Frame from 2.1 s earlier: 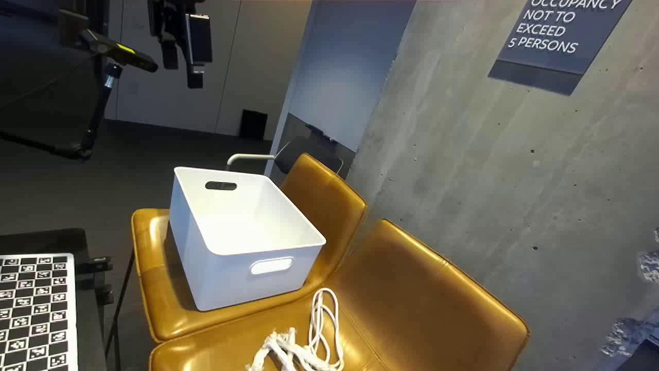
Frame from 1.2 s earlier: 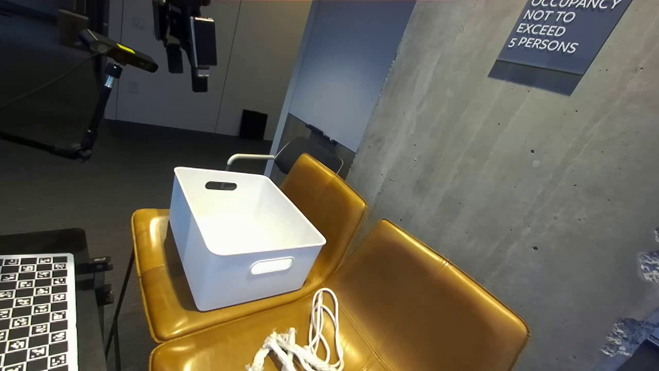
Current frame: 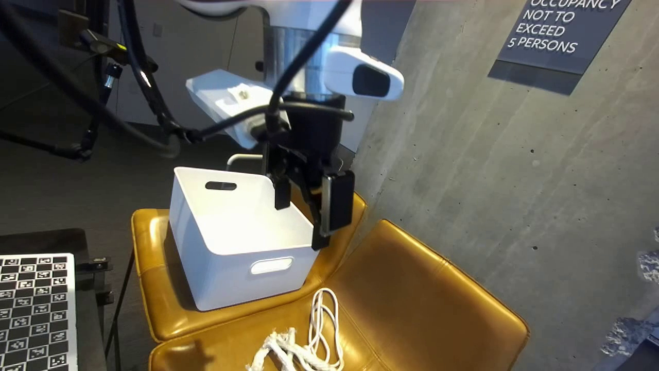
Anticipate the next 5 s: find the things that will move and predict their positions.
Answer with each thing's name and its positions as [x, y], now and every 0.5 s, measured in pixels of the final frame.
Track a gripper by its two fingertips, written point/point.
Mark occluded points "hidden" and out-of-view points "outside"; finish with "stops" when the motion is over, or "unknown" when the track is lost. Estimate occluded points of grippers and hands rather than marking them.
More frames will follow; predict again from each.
thick white rope: [314, 365] [314, 365] [314, 365] [314, 365] [314, 365] [314, 365] [314, 365] [314, 365] [316, 366] [369, 326] [352, 238]
gripper: [321, 247]/[285, 211] [354, 329]/[315, 282] outside/[345, 348] outside outside outside outside outside outside [402, 297]/[400, 295] [382, 196]/[380, 195]

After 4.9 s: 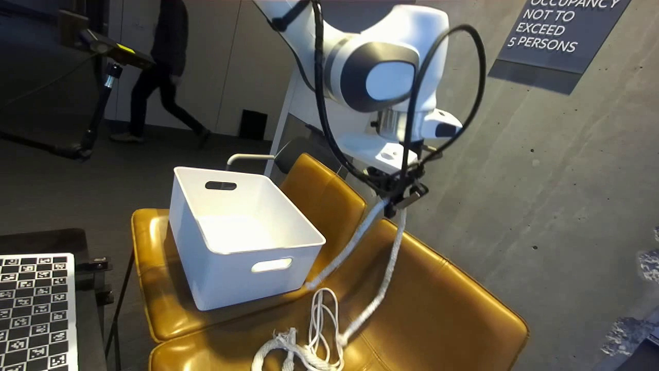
thick white rope: [362, 258] [320, 185] [259, 126] [217, 135] [234, 163] [270, 175] [276, 212] [275, 237] [273, 242] [273, 242] hidden
gripper: [392, 220]/[390, 219] [340, 139]/[338, 138] [270, 87]/[268, 87] [239, 96]/[237, 95] [256, 120]/[254, 119] [302, 124]/[300, 124] [314, 148]/[311, 146] [314, 151]/[297, 142] [289, 213]/[263, 193] [275, 303]/[245, 267] [269, 344]/[237, 306]

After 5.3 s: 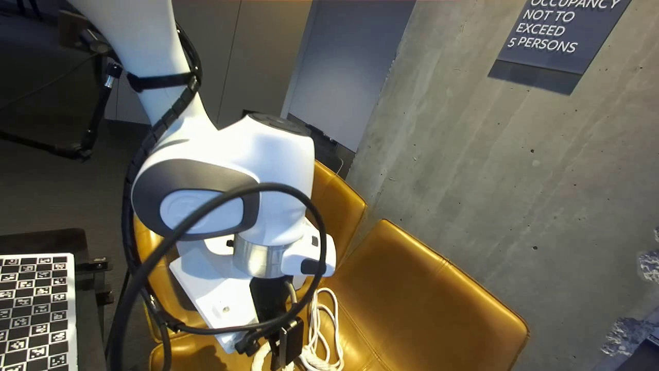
thick white rope: [278, 359] hidden [278, 359] [278, 359] [278, 359] hidden hidden [310, 352] [326, 308] [340, 218] [341, 136]
gripper: [277, 365]/[244, 327] outside/[251, 344] outside/[258, 346] [284, 369]/[253, 339] [273, 370]/[245, 340] outside/[256, 361] outside/[269, 370] [291, 346]/[291, 346] [345, 256]/[345, 256] [367, 128]/[367, 128] [352, 21]/[352, 21]

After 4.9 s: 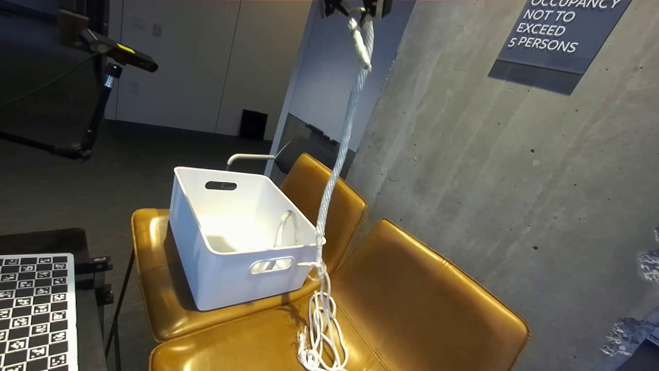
thick white rope: [343, 137] [336, 131] [328, 126] [334, 121] [343, 117] [351, 114] [340, 110] [304, 112] [284, 142] [262, 175] [256, 227]
gripper: [360, 40]/[360, 40] [331, 22]/[331, 22] [334, 47]/[334, 47] [366, 12]/[366, 12] outside outside [364, 20]/[364, 20] [317, 35]/[317, 35] [293, 75]/[293, 75] [274, 97]/[272, 97] [284, 109]/[265, 103]

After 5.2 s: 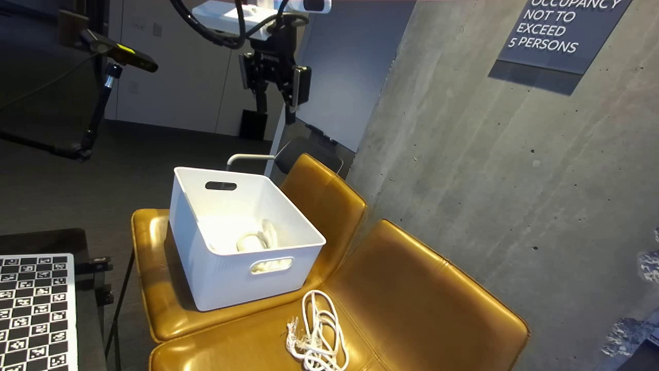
gripper: [290, 124]/[264, 115] [292, 195]/[254, 175] [302, 253]/[261, 226] [340, 280]/[298, 254] [359, 309]/[319, 286] [352, 313]/[315, 295] [343, 318]/[308, 303] [337, 323]/[317, 314] [325, 322]/[324, 322] [334, 291]/[319, 285] [339, 287]/[308, 277]

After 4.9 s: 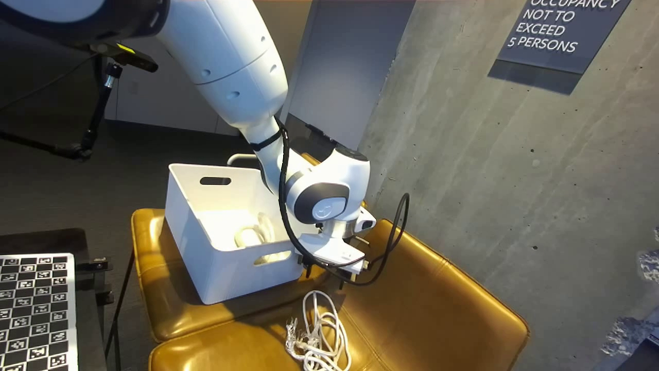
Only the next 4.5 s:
thin white cord: [318, 337] [318, 337] [318, 337] [318, 337] [318, 337] [318, 337] [318, 336] [321, 332] [329, 315] [339, 280]
gripper: [340, 287]/[310, 277] [328, 291]/[297, 279] [334, 299]/[302, 285] [334, 305]/[311, 295] [331, 319]/[307, 307] [331, 310]/[307, 300] [319, 310]/[314, 308] [332, 293]/[331, 292] [377, 230]/[375, 229] [400, 135]/[398, 135]

